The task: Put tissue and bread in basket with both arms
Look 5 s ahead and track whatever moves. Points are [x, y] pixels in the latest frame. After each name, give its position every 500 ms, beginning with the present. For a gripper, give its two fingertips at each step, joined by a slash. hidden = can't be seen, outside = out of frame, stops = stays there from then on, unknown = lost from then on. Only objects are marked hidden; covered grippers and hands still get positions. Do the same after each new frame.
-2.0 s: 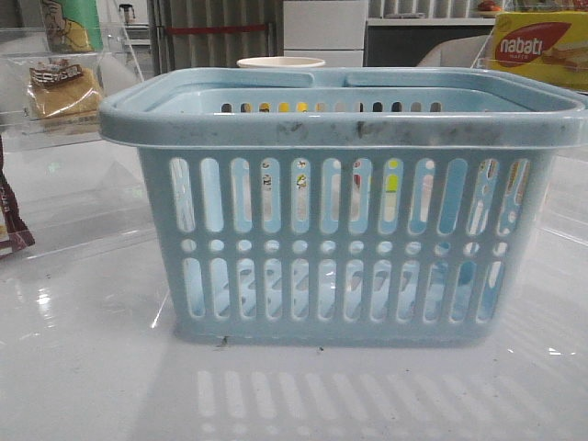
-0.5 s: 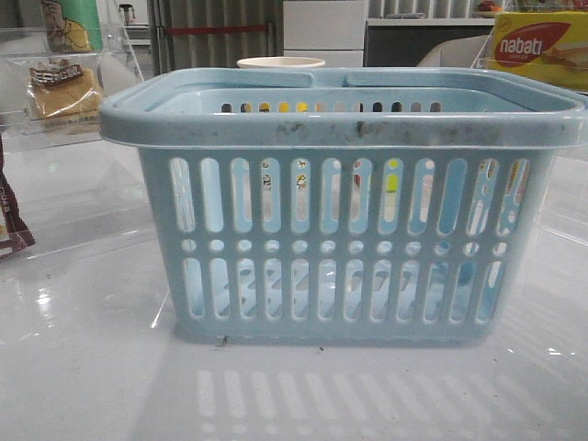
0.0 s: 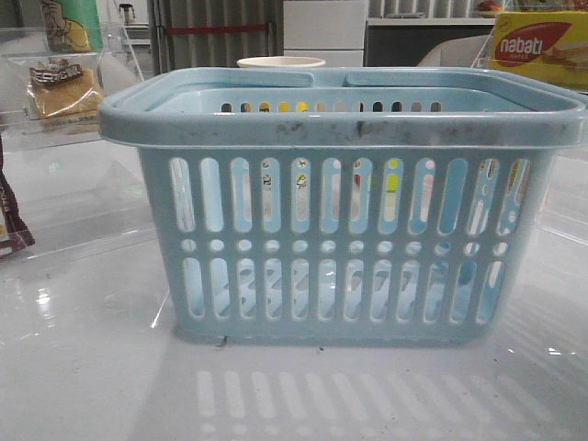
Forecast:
black tissue pack: hidden hidden hidden hidden hidden hidden hidden hidden [392, 70] [420, 198] [416, 243]
right gripper: outside outside outside outside outside outside outside outside [388, 74]/[431, 70] [367, 79]/[432, 78] outside

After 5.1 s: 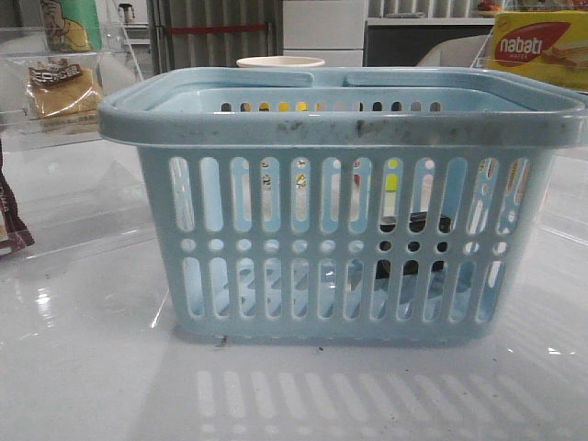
bread in clear wrapper: [63, 93] [63, 93] [63, 93] [63, 93] [64, 93] [69, 91] [82, 37] hidden hidden hidden [298, 217]
left gripper: outside outside outside outside [14, 102]/[77, 90] [32, 97]/[69, 91] outside outside outside outside outside

